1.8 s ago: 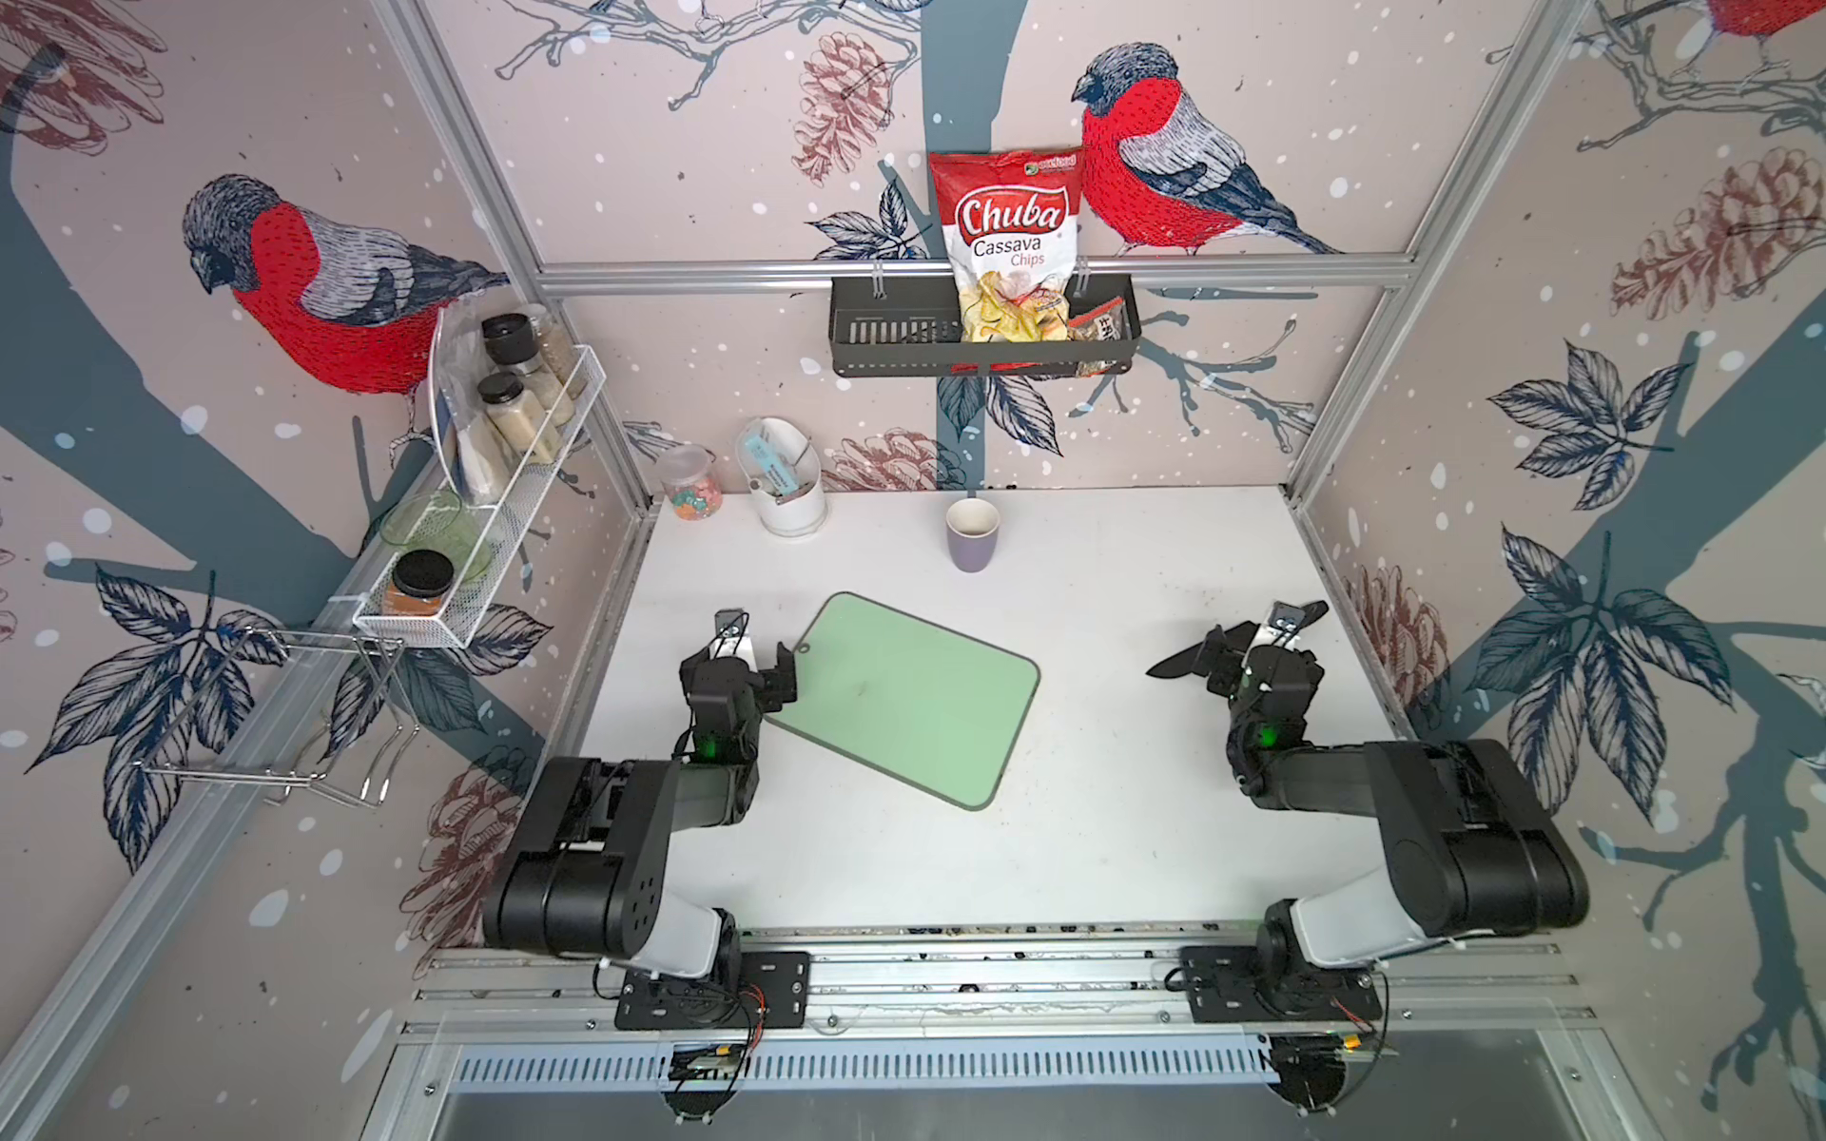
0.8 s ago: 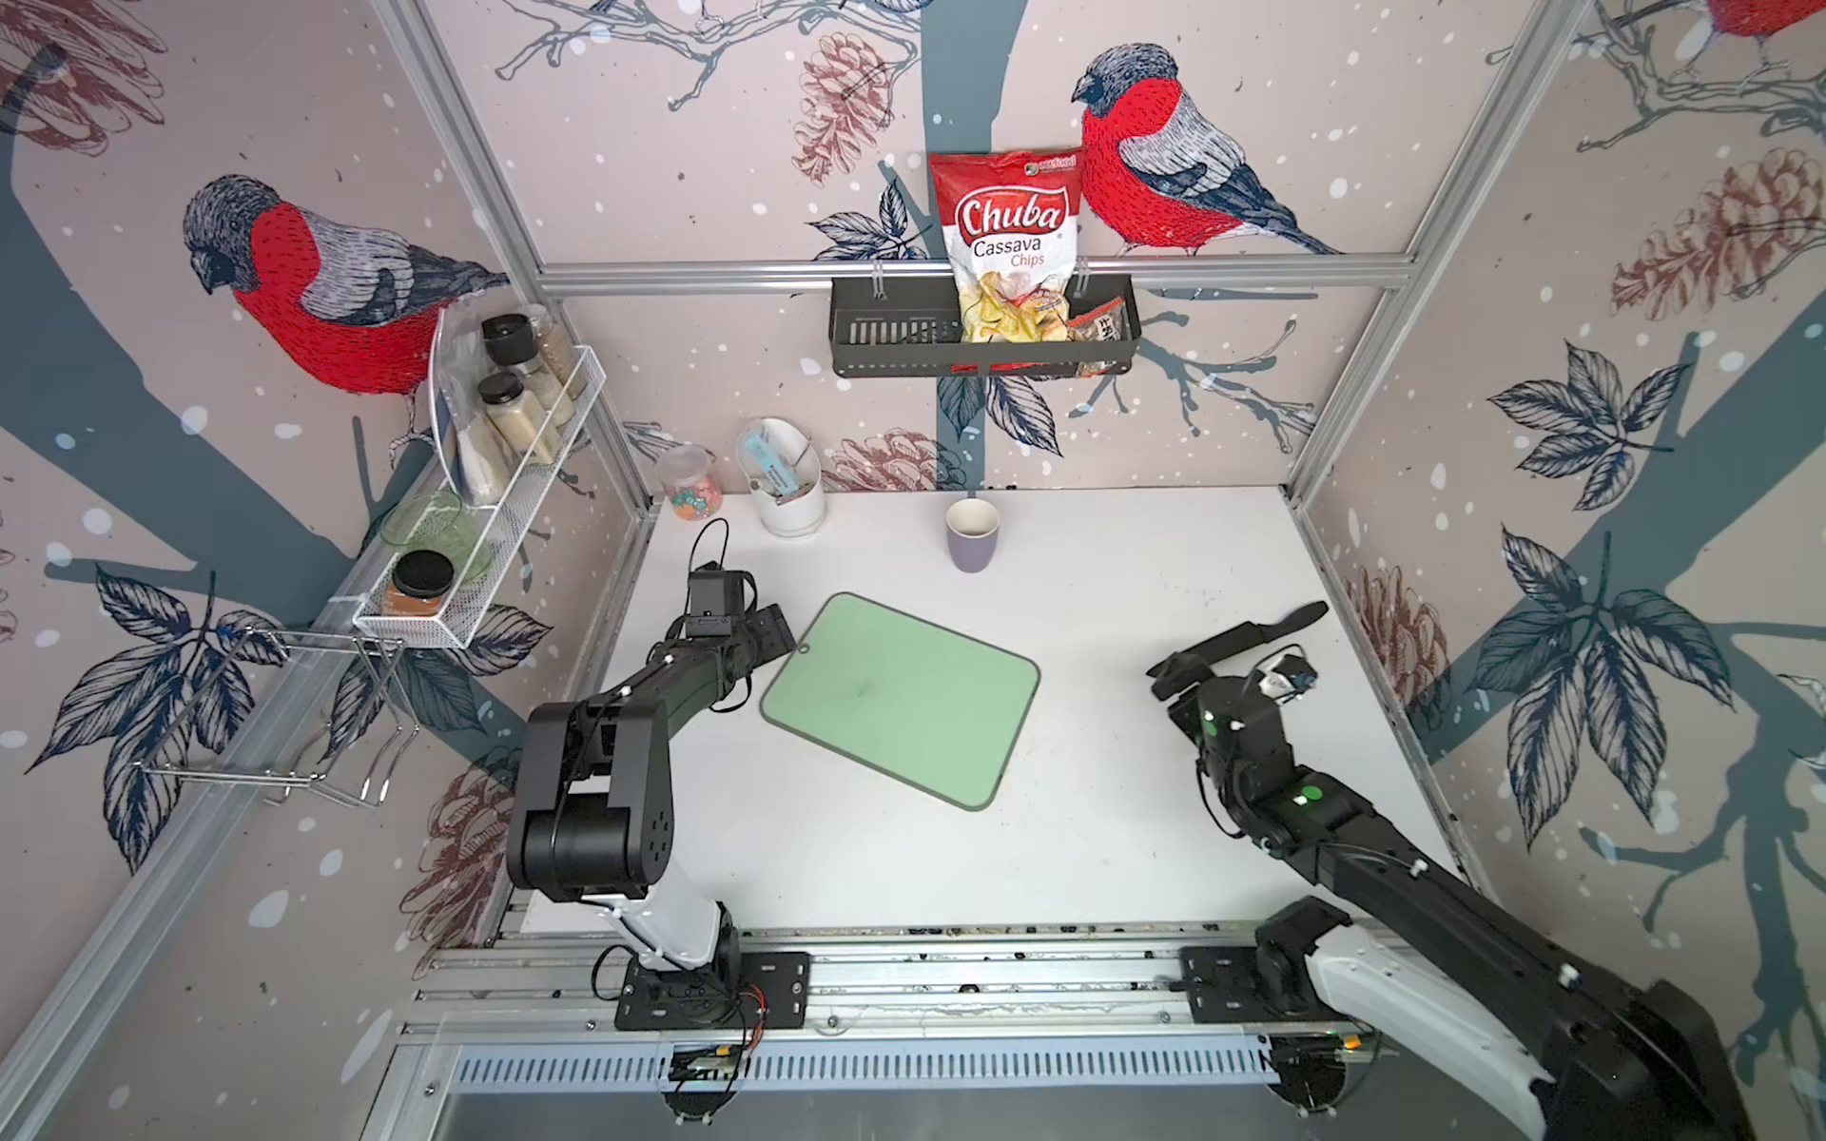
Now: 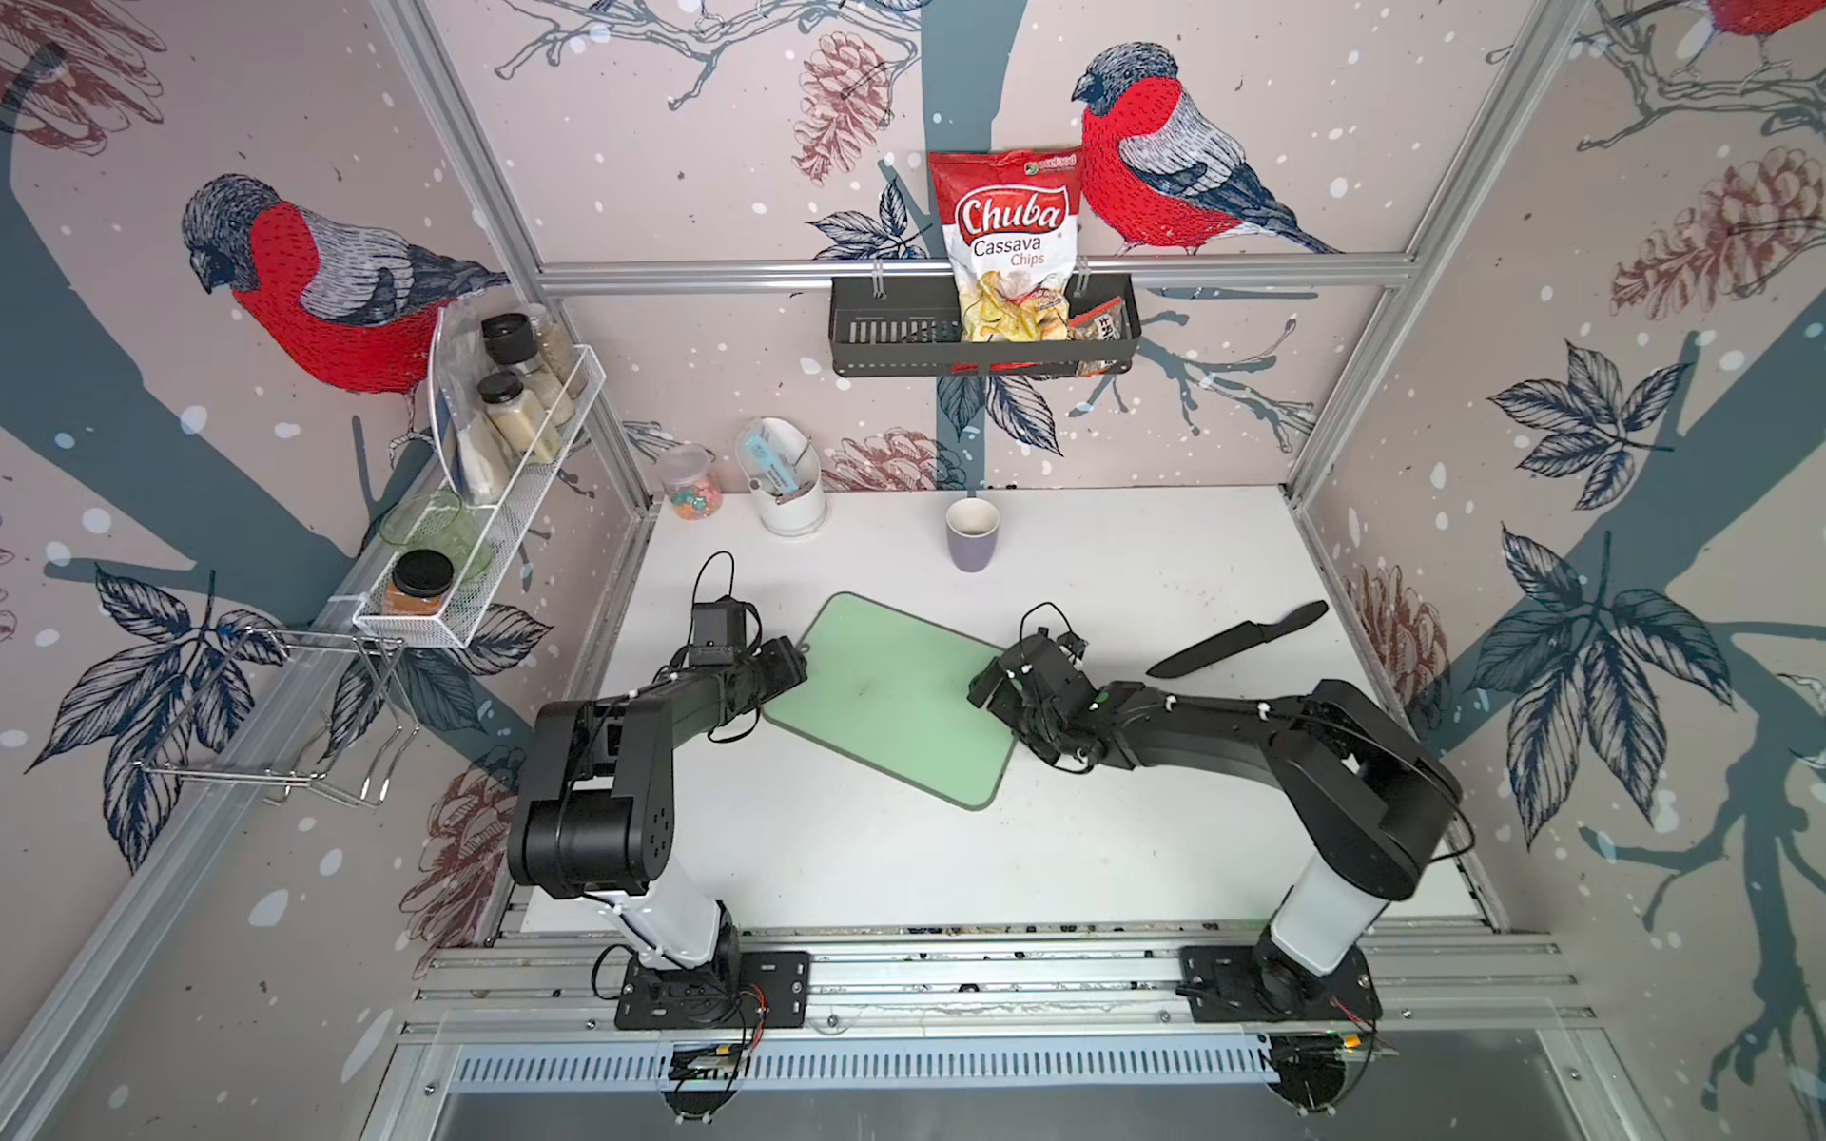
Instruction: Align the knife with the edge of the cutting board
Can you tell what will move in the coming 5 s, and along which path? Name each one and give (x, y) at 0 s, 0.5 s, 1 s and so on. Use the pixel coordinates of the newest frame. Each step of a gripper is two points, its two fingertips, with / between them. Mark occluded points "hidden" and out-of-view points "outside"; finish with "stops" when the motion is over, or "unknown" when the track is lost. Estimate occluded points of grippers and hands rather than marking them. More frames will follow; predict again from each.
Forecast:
green cutting board: (902, 696) (915, 676) (930, 656) stops
black knife: (1238, 639) (1238, 639) (1238, 639) (1238, 639) (1238, 639) (1238, 639) (1237, 670) (1234, 706) (1234, 745) (1264, 801) (1281, 822)
left gripper: (785, 648)/(802, 673) (804, 657)/(822, 686) (827, 667)/(845, 702) (832, 655)/(846, 689) (814, 670)/(831, 705) (797, 693)/(817, 732) stops
right gripper: (973, 699)/(1001, 670) (986, 649)/(1014, 623) (999, 608)/(1024, 585) (999, 619)/(1022, 590) (1075, 593)/(1093, 563) (1163, 558)/(1181, 529) (1194, 589)/(1235, 608) (1200, 634)/(1265, 699) (1166, 679)/(1247, 742) (1177, 730)/(1267, 791) (1227, 730)/(1307, 806)

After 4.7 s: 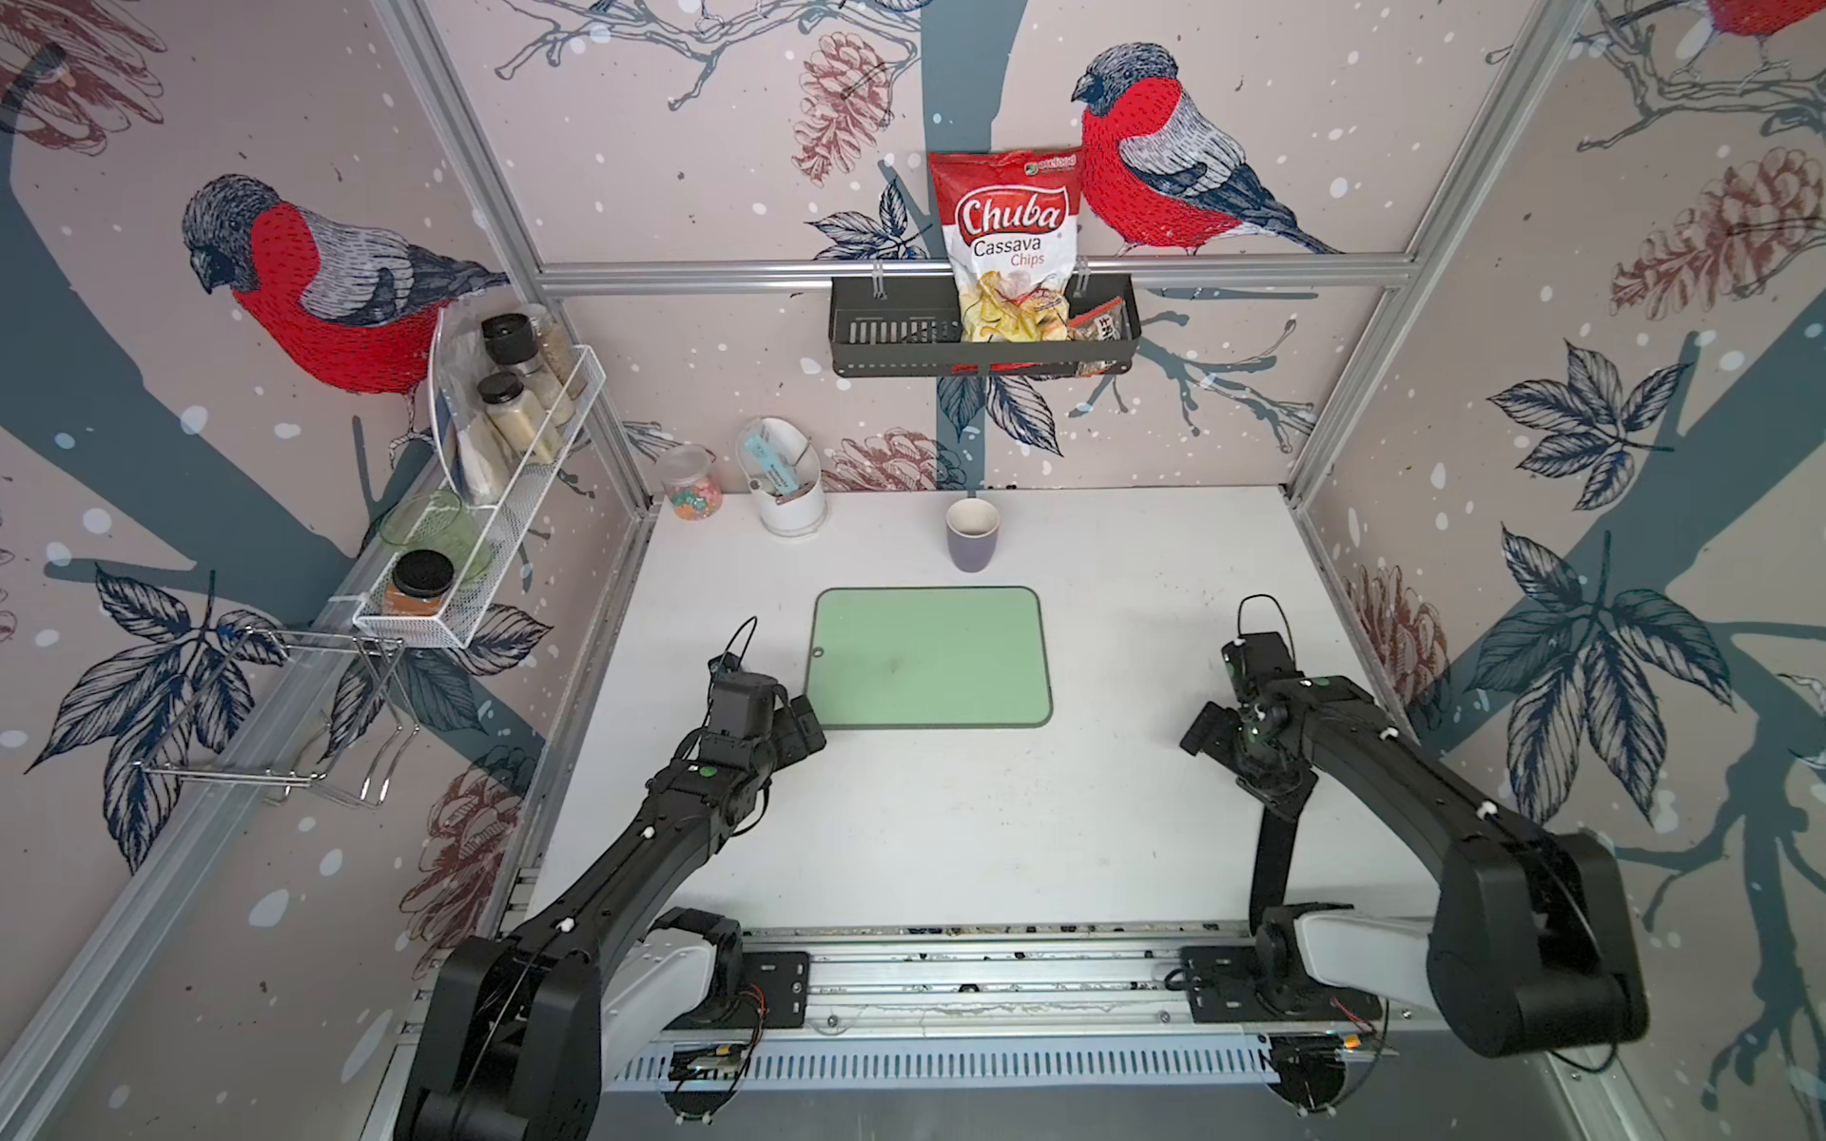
black knife: (1281, 822) (1281, 822) (1215, 766) (1185, 764) (1164, 782) (1161, 784) (1190, 747) (1194, 711) (1188, 700) (1176, 692) (1167, 684)
right gripper: (1190, 747)/(1278, 807) (1252, 719)/(1327, 804) (1133, 663)/(1213, 706) (1098, 702)/(1185, 726) (1116, 748)/(1207, 798) (1089, 798)/(1185, 857) (1156, 726)/(1229, 805) (1158, 675)/(1229, 744) (1131, 671)/(1212, 727) (1120, 681)/(1189, 730) (1117, 686)/(1176, 733)

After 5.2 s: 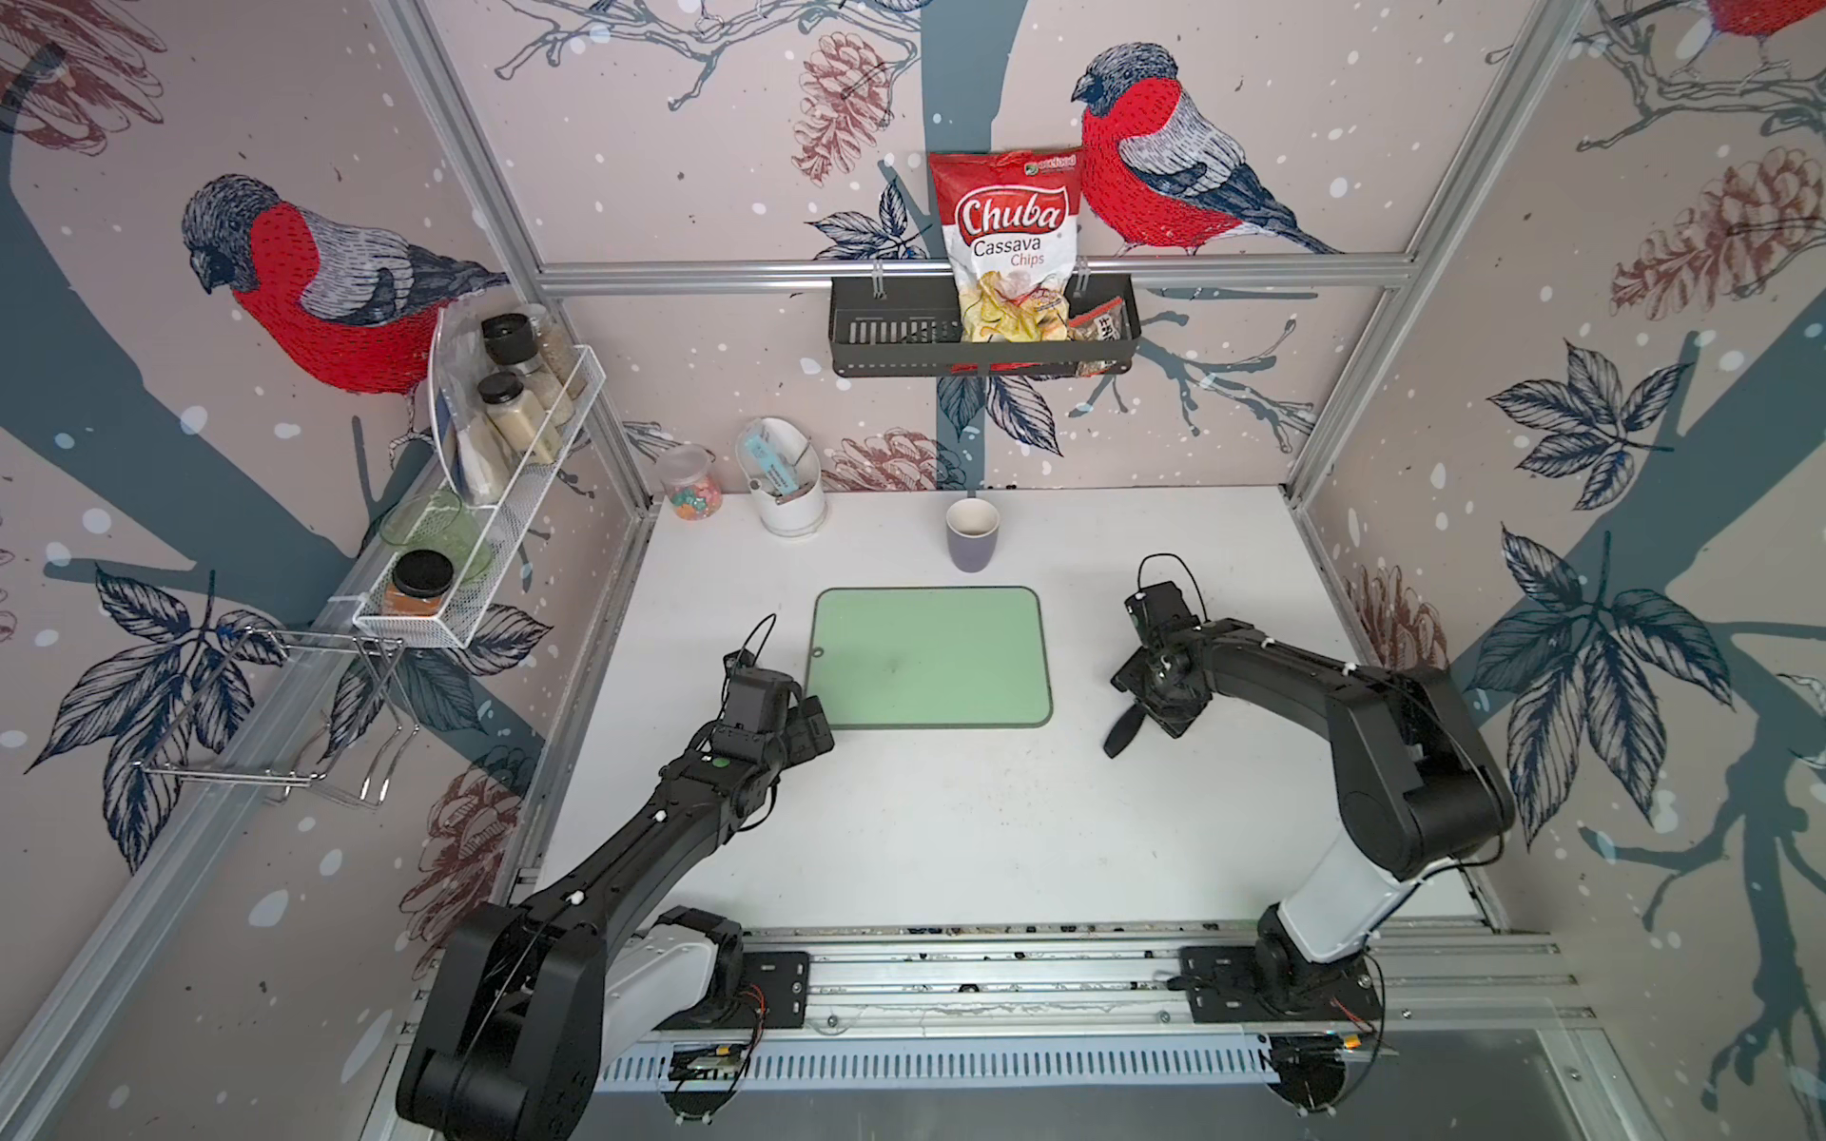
black knife: (1164, 682) (1163, 681) (1150, 667) (1147, 668) (1146, 673) (1117, 688) (1072, 689) (1028, 702) stops
right gripper: (1118, 685)/(1176, 733) (1124, 693)/(1169, 726) (1121, 687)/(1161, 710) (1121, 687)/(1158, 707) (1121, 691)/(1158, 711) (1094, 717)/(1131, 729) (1050, 726)/(1087, 731) (1008, 739)/(1045, 742) (1011, 740)/(1048, 742) (1013, 742)/(1051, 745) (1005, 743)/(1063, 748)

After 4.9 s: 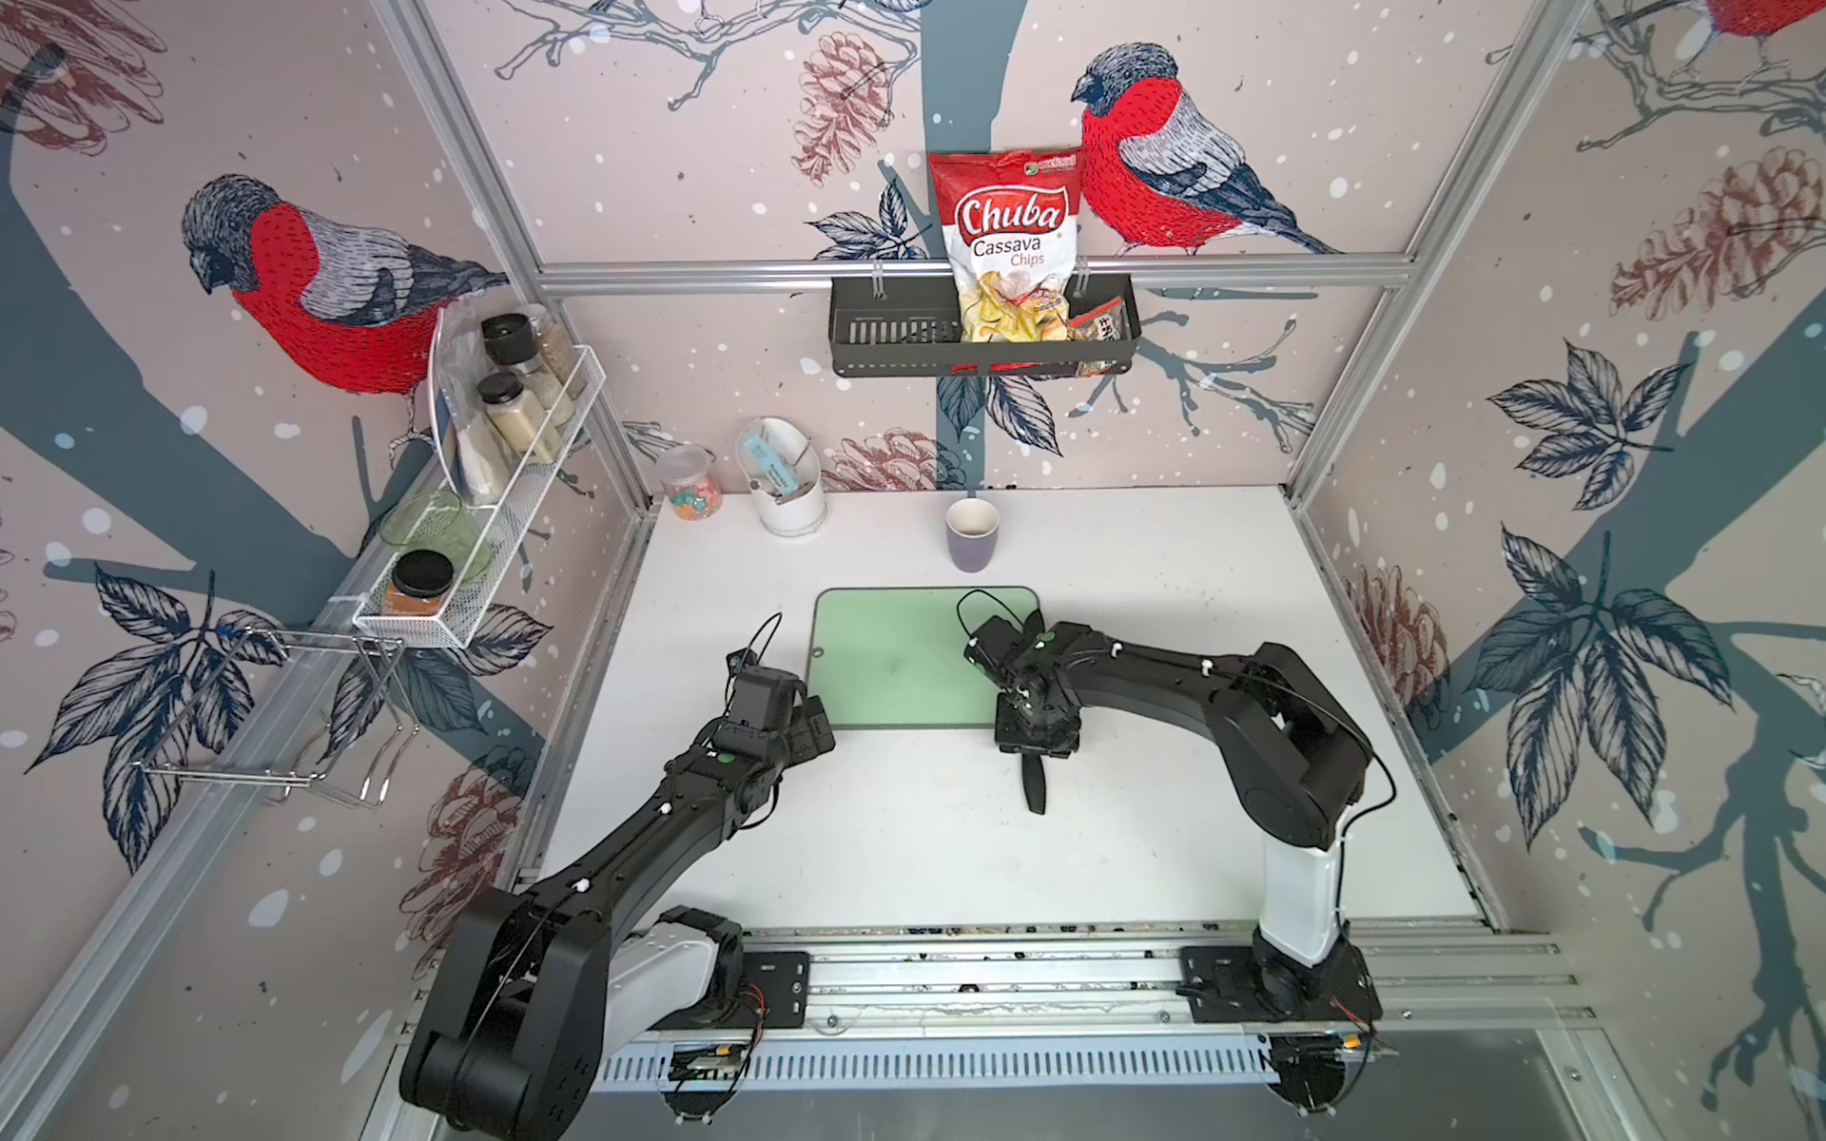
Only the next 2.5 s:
left gripper: (819, 702)/(833, 745) (814, 700)/(831, 743) (775, 693)/(815, 723) (690, 685)/(785, 658) (686, 657)/(773, 641) (688, 646)/(770, 635)
right gripper: (1013, 745)/(1053, 747) (1024, 722)/(1112, 738) (1173, 652)/(1241, 686) (1221, 642)/(1315, 677) (1219, 630)/(1298, 651) (1214, 626)/(1285, 639)

